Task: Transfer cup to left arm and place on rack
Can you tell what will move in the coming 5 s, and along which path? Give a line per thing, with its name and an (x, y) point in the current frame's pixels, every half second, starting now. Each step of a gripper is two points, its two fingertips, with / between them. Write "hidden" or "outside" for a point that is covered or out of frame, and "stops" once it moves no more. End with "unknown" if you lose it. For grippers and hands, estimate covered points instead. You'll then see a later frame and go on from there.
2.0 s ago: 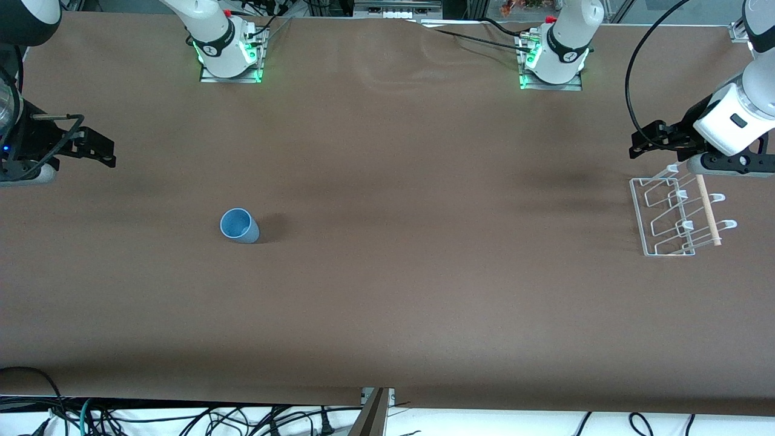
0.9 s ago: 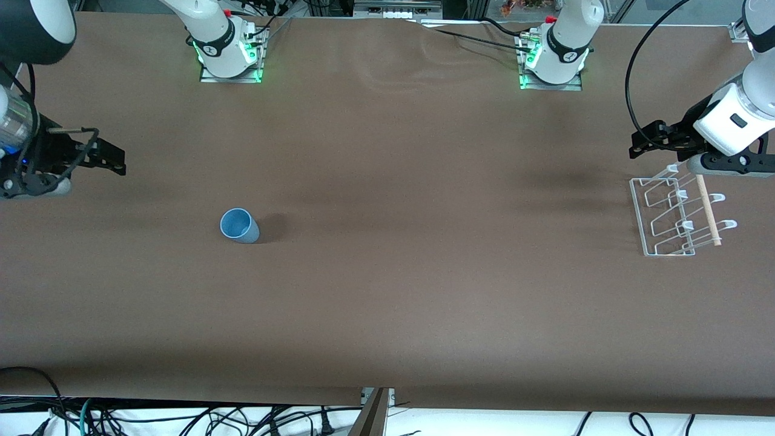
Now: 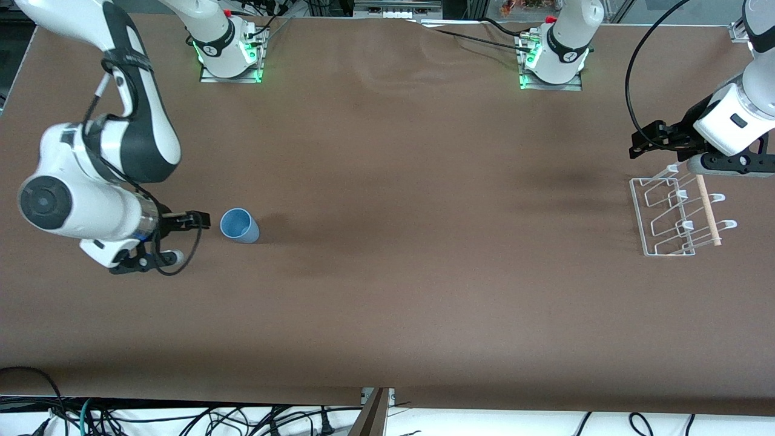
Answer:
blue plastic cup: (240, 225) (240, 225) (240, 225) (240, 225) (250, 227) (275, 232) (300, 236) (349, 233) (404, 227) (437, 220) (453, 209)
robot's left gripper: (631, 154)/(675, 157) (631, 154)/(675, 157) (631, 154)/(675, 157) (631, 154)/(675, 157) (631, 154)/(675, 157) (631, 154)/(675, 157) (632, 154)/(675, 157) (632, 154)/(676, 157) (631, 155)/(675, 157) (586, 158)/(628, 167) (553, 158)/(585, 183)
robot's right gripper: (167, 231)/(205, 225) (193, 233)/(228, 227) (199, 229)/(233, 224) (205, 227)/(233, 223) (219, 226)/(223, 225) (225, 233)/(227, 232) (269, 238)/(270, 238) (334, 226)/(335, 226) (388, 227)/(389, 227) (417, 216)/(419, 216) (435, 202)/(436, 202)

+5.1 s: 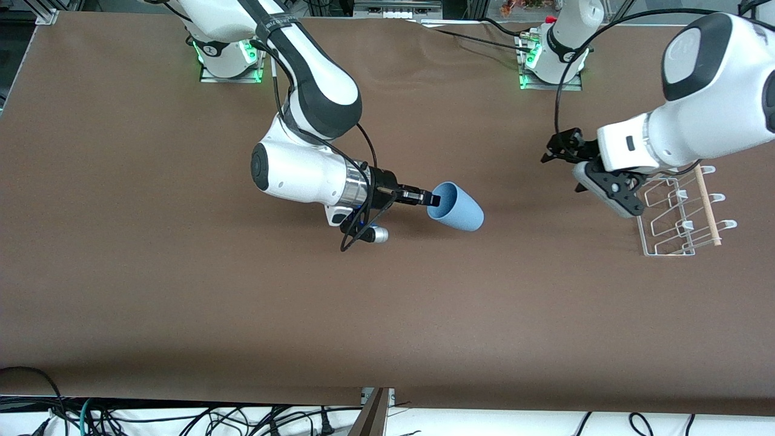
blue plastic cup: (455, 207) (459, 204) (459, 203) (459, 203) (459, 203) (459, 202) (461, 199) (475, 192) (489, 185) (537, 178) (632, 156)
robot's left gripper: (545, 159)/(577, 185) (514, 168)/(533, 207) (487, 184)/(498, 226) (472, 192)/(479, 233) (460, 191)/(464, 231) (459, 196)/(462, 228) (460, 194)/(464, 226) (465, 185)/(468, 218) (491, 171)/(498, 203) (542, 156)/(558, 184) (620, 137)/(643, 161)
robot's right gripper: (436, 201)/(437, 201) (439, 198)/(440, 198) (440, 198)/(441, 198) (439, 198)/(441, 198) (440, 197)/(441, 198) (440, 197)/(441, 198) (435, 195)/(446, 196) (377, 208)/(403, 214) (303, 221)/(334, 226) (195, 238)/(232, 234) (112, 218)/(158, 218)

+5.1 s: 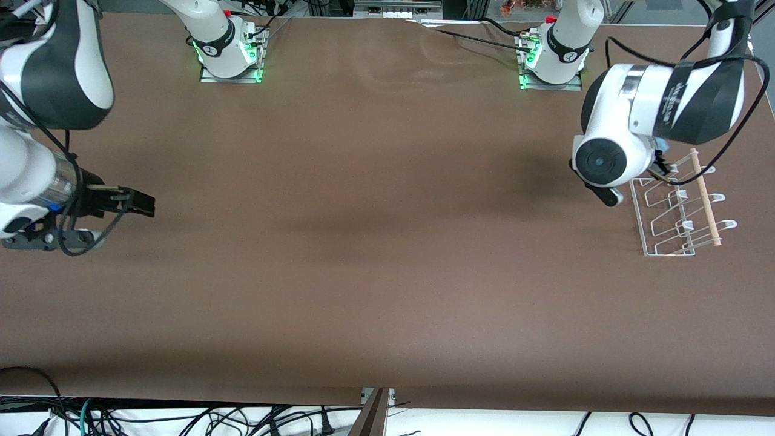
blue plastic cup: (645, 153) (688, 160) (699, 169) (704, 179) (705, 186) (706, 189) (707, 191) (706, 192) (697, 195) (668, 209) (666, 208)
robot's left gripper: (633, 135)/(657, 158) (687, 144)/(712, 168) (697, 161)/(713, 185) (706, 168)/(720, 191) (703, 183)/(711, 206) (703, 190)/(709, 212) (711, 189)/(717, 212) (718, 182)/(725, 206) (710, 183)/(716, 206) (708, 179)/(718, 208) (660, 153)/(694, 173)
robot's right gripper: (106, 214)/(152, 214) (67, 188)/(116, 190) (74, 175)/(123, 176) stops

